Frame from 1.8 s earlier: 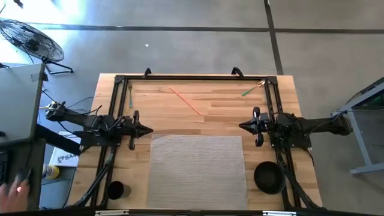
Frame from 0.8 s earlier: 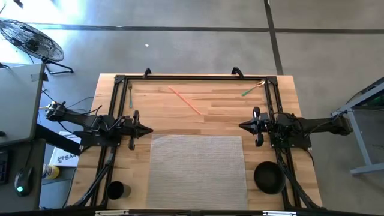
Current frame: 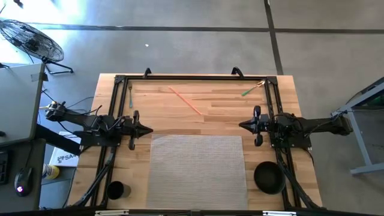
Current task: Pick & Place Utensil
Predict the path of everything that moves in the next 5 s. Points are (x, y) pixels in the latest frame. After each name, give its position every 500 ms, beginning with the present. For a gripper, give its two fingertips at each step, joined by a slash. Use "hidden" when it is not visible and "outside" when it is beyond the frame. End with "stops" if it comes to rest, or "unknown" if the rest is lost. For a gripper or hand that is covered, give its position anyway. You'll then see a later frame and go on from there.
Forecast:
black bowl: (269, 178) (269, 178) (269, 178) (269, 178) (269, 178) (269, 178) (269, 178) (269, 176) (253, 168) (217, 159) (208, 162)
robot's right gripper: (239, 125)/(239, 124) (242, 119)/(242, 119) (240, 122)/(240, 121) (232, 142)/(232, 142) (253, 175)/(255, 174) (252, 180)/(260, 176) (249, 182)/(254, 181) (253, 181)/(253, 181) (241, 171)/(242, 170) (207, 174)/(207, 174) (205, 174)/(205, 174)

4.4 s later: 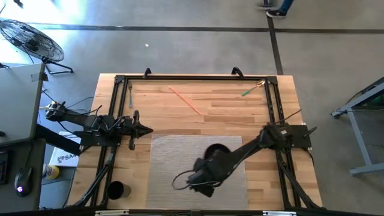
black bowl: (218, 159) (210, 161) (201, 164) (197, 165) stops
robot's left gripper: (153, 131)/(153, 131) (153, 131)/(153, 131) (153, 131)/(153, 131) (153, 131)/(153, 131) (153, 131)/(153, 131) (153, 131)/(153, 131) (151, 136)/(151, 136) (150, 145)/(149, 147) (147, 162)/(139, 173) (119, 175)/(116, 189) (117, 175)/(117, 189)
robot's right gripper: (213, 172)/(213, 172) (204, 173)/(204, 173) (207, 177)/(207, 177) (208, 176)/(208, 176) (208, 176)/(207, 174) (204, 184)/(202, 177) (215, 178)/(215, 171) (219, 170)/(219, 163) (221, 157)/(223, 146) (213, 143)/(217, 131) (210, 144)/(213, 132)

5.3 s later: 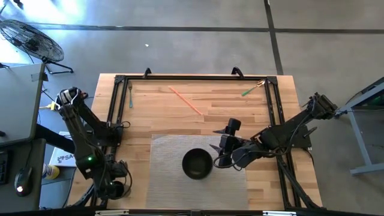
dark grey cup: (119, 190) (119, 190) (123, 188) (127, 183) stops
robot's left gripper: (115, 175)/(115, 188) (122, 172)/(121, 185) (124, 166)/(124, 180) (131, 162)/(131, 176) (126, 160)/(123, 174) (126, 155)/(121, 169) (129, 153)/(124, 168) (128, 174)/(116, 187) (129, 169)/(113, 184) (131, 164)/(116, 177) (130, 167)/(114, 178)
robot's right gripper: (210, 144)/(213, 132) (210, 144)/(213, 132) (210, 144)/(213, 132) (210, 144)/(213, 132) (208, 144)/(212, 132) (208, 142)/(212, 130) (209, 156)/(210, 143) stops

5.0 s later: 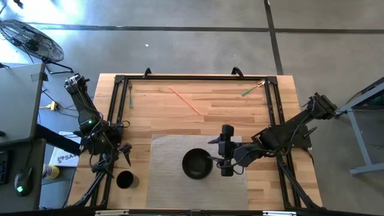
dark grey cup: (128, 180) (129, 180) (130, 180) (134, 179) (135, 179) (136, 177) (138, 176) (143, 171) (158, 147) (171, 124) (183, 125)
robot's left gripper: (130, 167)/(114, 178) (133, 169)/(117, 181) (135, 172)/(120, 184) (141, 174)/(126, 187) (143, 175)/(130, 188) (145, 173)/(132, 187) (144, 174)/(134, 185) (149, 166)/(142, 180) (163, 140)/(161, 155) (174, 116)/(175, 128) (186, 118)/(187, 131)
robot's right gripper: (208, 156)/(208, 143) (207, 155)/(208, 142) (206, 155)/(206, 142) (206, 156)/(206, 142) (206, 156)/(205, 142) (205, 156)/(205, 143) (206, 157)/(205, 144) (202, 161)/(202, 147) (208, 167)/(207, 154) (207, 162)/(206, 151) (199, 140)/(201, 127)

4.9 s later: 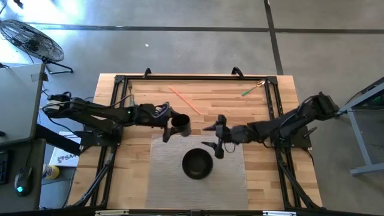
dark grey cup: (181, 125) (190, 125) (196, 125) (197, 124) (203, 124) (221, 134) (232, 141) (233, 139) (233, 139) (232, 140) (232, 144)
robot's left gripper: (185, 117)/(185, 130) (194, 117)/(194, 130) (201, 119)/(202, 132) (201, 118)/(202, 134) (194, 121)/(192, 136) (186, 124)/(184, 139) (186, 117)/(188, 131) (190, 115)/(192, 129) (194, 122)/(195, 137) (195, 123)/(195, 138) (195, 130)/(193, 145)
robot's right gripper: (201, 142)/(202, 130) (197, 136)/(198, 120) (195, 134)/(196, 119) (195, 131)/(197, 120) (200, 131)/(202, 120) (218, 142)/(220, 131) (228, 147)/(229, 136) (229, 145)/(230, 134) (228, 145)/(230, 133) (227, 147)/(229, 135) (226, 153)/(227, 139)

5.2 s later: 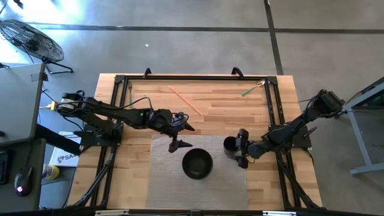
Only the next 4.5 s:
robot's left gripper: (195, 131)/(192, 146) (191, 143)/(186, 159) (181, 136)/(181, 151) (187, 134)/(189, 149) (187, 145)/(186, 160) (190, 133)/(191, 150) (202, 138)/(203, 153) (195, 144)/(197, 159) (185, 148)/(189, 162) (184, 150)/(187, 163)
robot's right gripper: (227, 157)/(228, 143) (236, 158)/(237, 144) (244, 156)/(247, 142) (244, 154)/(247, 141) (246, 151)/(250, 138) (247, 128)/(254, 115) (245, 126)/(252, 113) stops

